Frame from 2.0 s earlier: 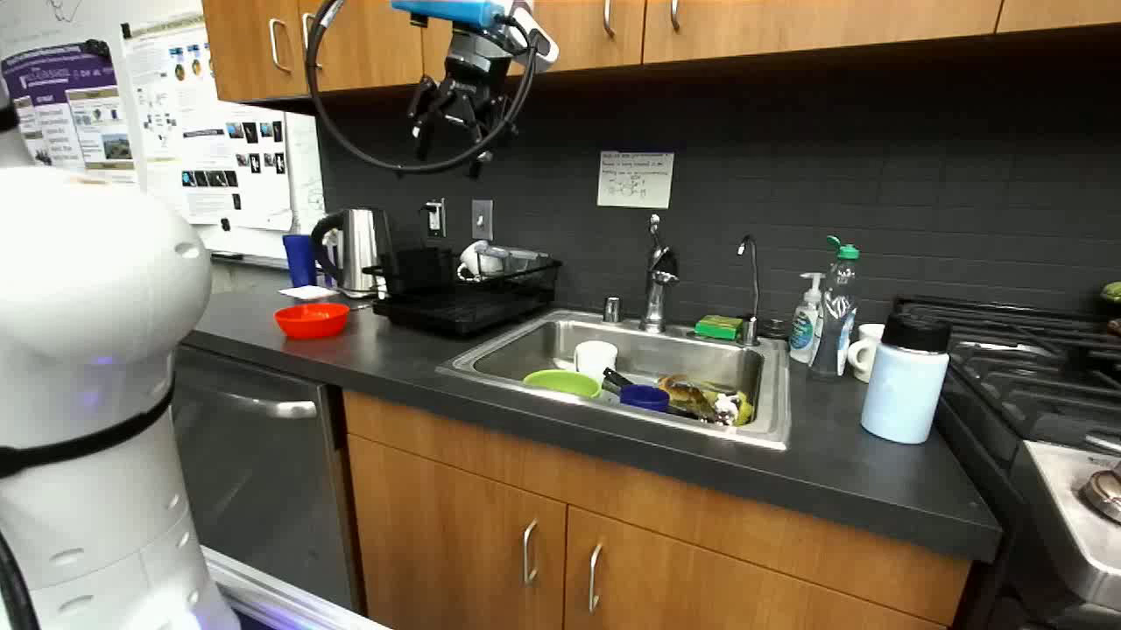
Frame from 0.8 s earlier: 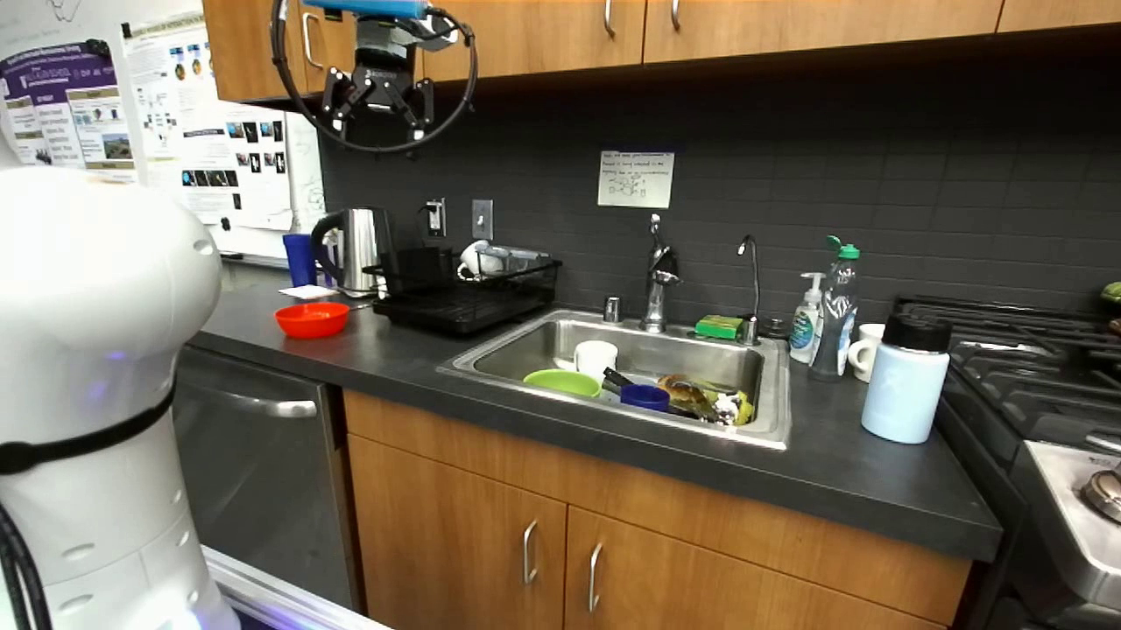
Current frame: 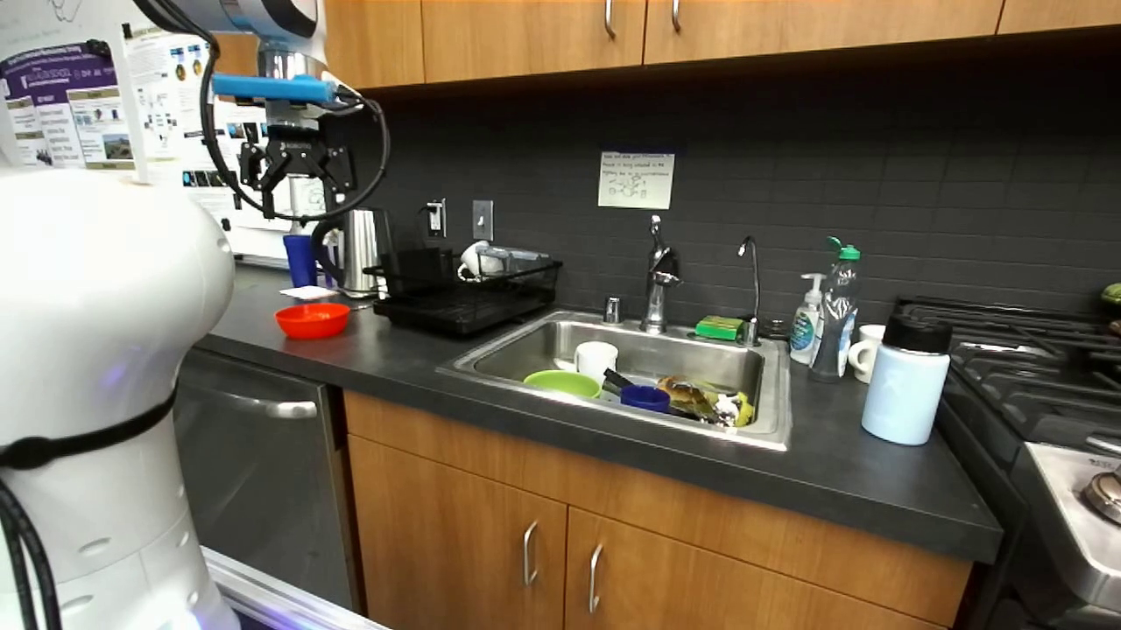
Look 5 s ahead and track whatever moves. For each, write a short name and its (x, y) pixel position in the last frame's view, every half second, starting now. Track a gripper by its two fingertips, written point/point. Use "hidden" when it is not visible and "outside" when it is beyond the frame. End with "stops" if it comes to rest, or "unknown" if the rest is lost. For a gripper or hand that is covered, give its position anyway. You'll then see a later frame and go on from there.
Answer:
gripper: (336, 225)/(275, 224) (312, 242)/(252, 241) (234, 252)/(167, 244) (170, 277)/(94, 271) (139, 233)/(64, 220) (107, 239)/(30, 229) (117, 272)/(41, 266) (116, 271)/(40, 264) (117, 271)/(42, 265) (154, 257)/(87, 261) (181, 244)/(121, 252)

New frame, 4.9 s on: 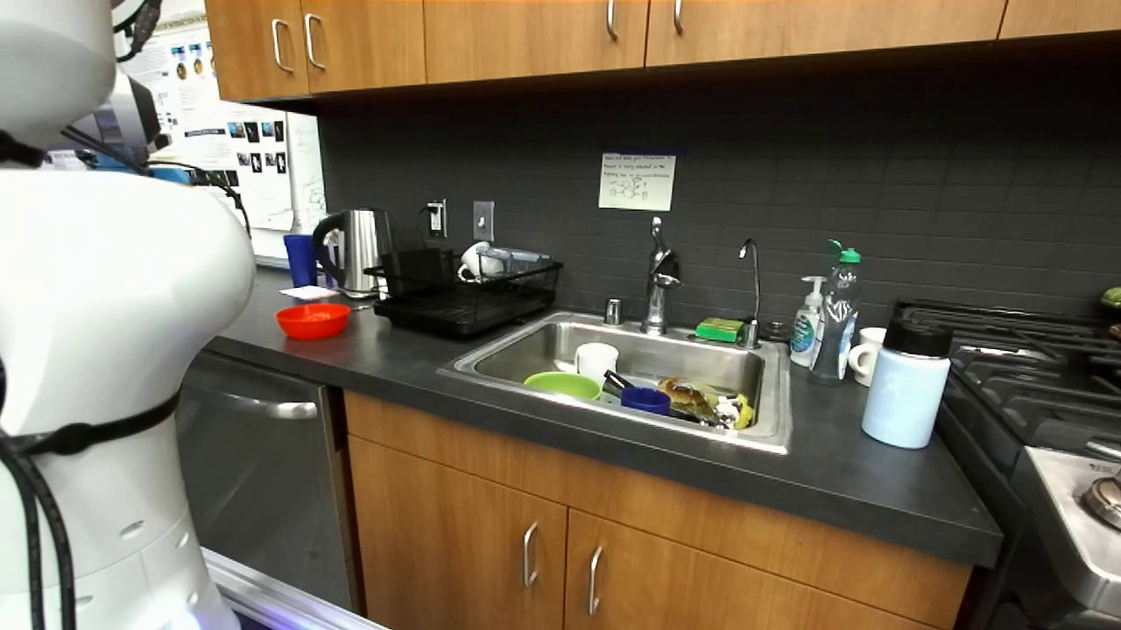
gripper: (179, 245)/(118, 253) (195, 237)/(141, 246) (218, 238)/(169, 250) (245, 241)/(202, 254) (261, 247)/(222, 260) (279, 256)/(243, 268) (292, 261)/(256, 266) (312, 248)/(278, 250) (305, 260)/(269, 263) (311, 266)/(276, 271) (333, 267)/(300, 272)

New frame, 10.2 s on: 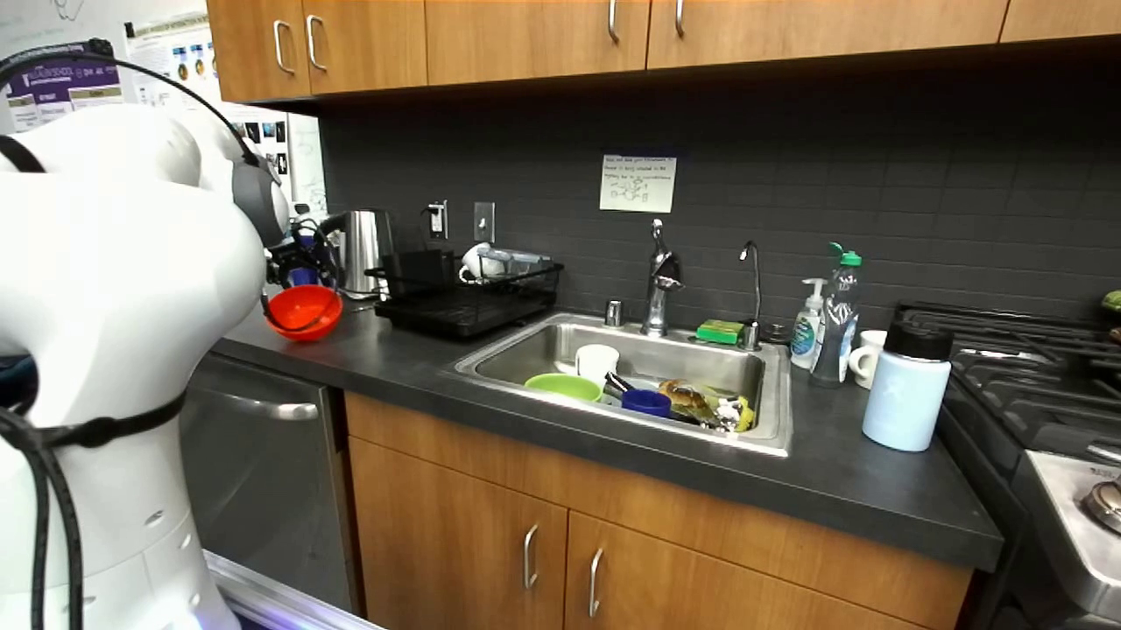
gripper: (328, 288)/(295, 297) (329, 288)/(296, 297) (325, 248)/(292, 260) (305, 237)/(270, 247) (241, 255)/(203, 264) (221, 257)/(182, 264) (215, 250)/(177, 252) (228, 241)/(193, 243) (232, 236)/(200, 238) (236, 227)/(204, 229) (228, 214)/(190, 213)

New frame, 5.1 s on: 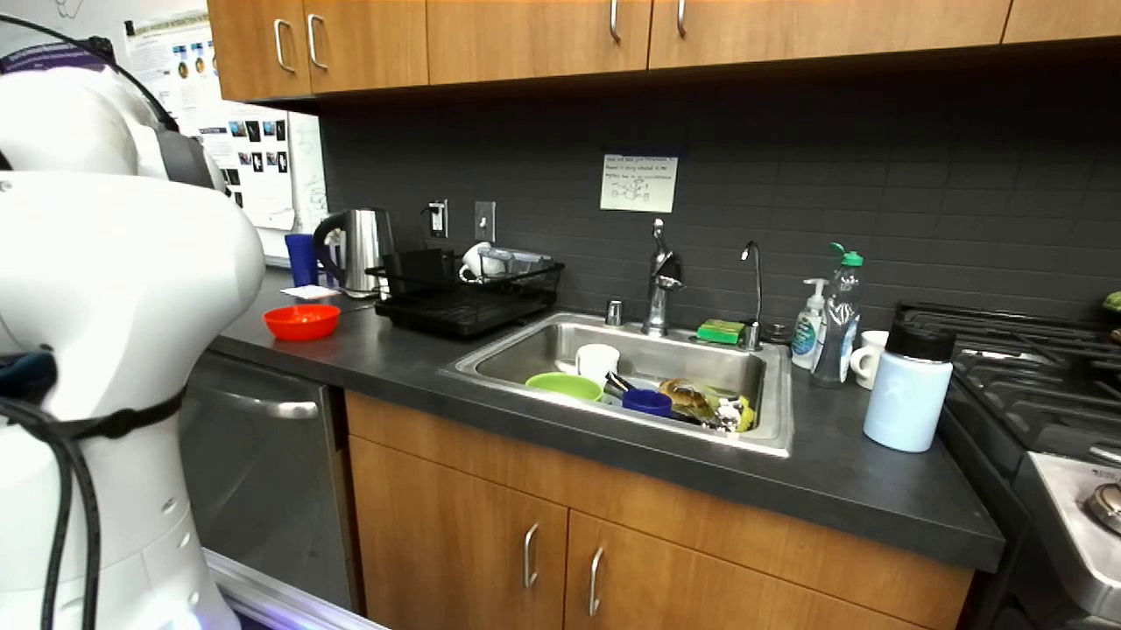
red bowl: (303, 322) (303, 322) (303, 322) (303, 322) (303, 322) (303, 322) (304, 322) (305, 322) (314, 323) (326, 324) (330, 325)
gripper: (229, 212)/(191, 212) (226, 214)/(188, 213) (249, 214)/(213, 217) (268, 213)/(236, 216) (268, 215)/(236, 220) (277, 212)/(247, 217) (282, 221)/(255, 227) (292, 227)/(267, 234) (319, 226)/(298, 235) (336, 232)/(318, 242) (348, 239)/(333, 250)

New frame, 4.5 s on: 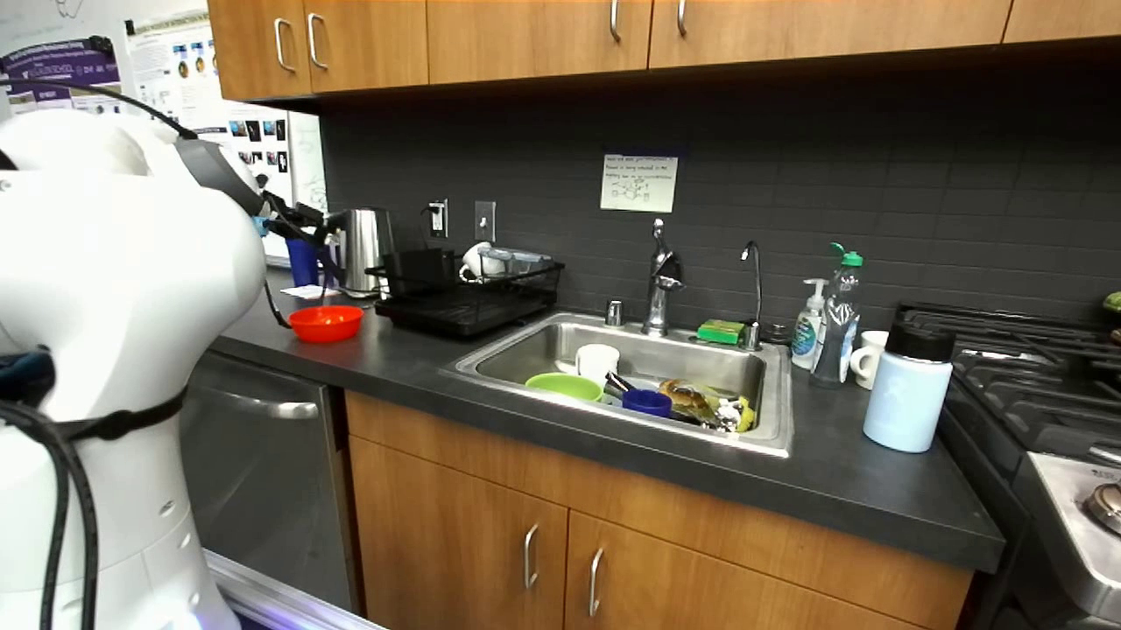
gripper: (335, 231)/(317, 241) (347, 238)/(332, 250) (360, 239)/(349, 253) (356, 239)/(345, 253) (345, 240)/(333, 253) (341, 241)/(329, 255) (326, 244)/(308, 256) (334, 266)/(313, 279) (330, 276)/(306, 290) (338, 280)/(314, 292) (362, 286)/(339, 295)

